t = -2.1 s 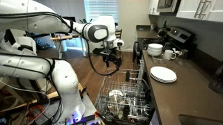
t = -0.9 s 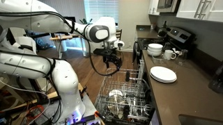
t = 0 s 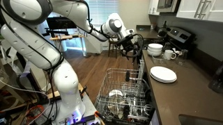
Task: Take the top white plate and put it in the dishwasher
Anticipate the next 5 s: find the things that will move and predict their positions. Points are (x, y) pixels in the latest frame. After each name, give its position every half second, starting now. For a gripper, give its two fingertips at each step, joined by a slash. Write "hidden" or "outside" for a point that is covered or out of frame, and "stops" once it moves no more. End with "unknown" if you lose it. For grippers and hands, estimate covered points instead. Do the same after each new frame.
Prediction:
gripper: (139, 55)/(129, 60) (148, 57)/(138, 62) (150, 62)/(141, 67) (151, 62)/(142, 67) (153, 62)/(144, 67) (157, 64)/(149, 69) (161, 64)/(153, 70) (161, 63)/(153, 69) (159, 61)/(151, 66) (158, 64)/(150, 68) (157, 67)/(151, 71)

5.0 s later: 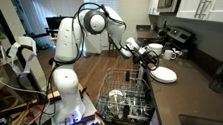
white plate: (163, 73) (164, 74) (166, 74) (166, 74) (167, 74) (167, 74) (167, 74) (168, 74) stops
gripper: (157, 67)/(151, 71) (157, 68)/(152, 71) (156, 69)/(153, 71) (155, 70)/(154, 70) (155, 70)/(154, 71) (157, 69)/(152, 71) (156, 69)/(155, 70) (157, 69)/(155, 70) (158, 70)/(156, 71) (157, 70)/(156, 70) (154, 67)/(154, 67)

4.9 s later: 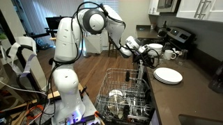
gripper: (155, 68)/(155, 68) (155, 66)/(153, 67) (158, 66)/(153, 69) (158, 67)/(154, 69) (159, 66)/(153, 69) (159, 67)/(154, 70) (159, 68)/(154, 70) (159, 67)/(154, 70) (159, 67)/(154, 70) (159, 69)/(155, 70) (159, 69)/(155, 71)

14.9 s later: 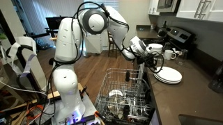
white plate: (169, 74) (167, 72) (167, 72) stops
gripper: (156, 70)/(156, 70) (155, 67)/(154, 68) (154, 67)/(154, 68) (154, 67)/(154, 68) (154, 67)/(153, 67) (153, 66)/(153, 67) (153, 66)/(153, 67) (153, 66)/(152, 67) (154, 66)/(151, 67) (155, 66)/(152, 67) (156, 66)/(152, 68)

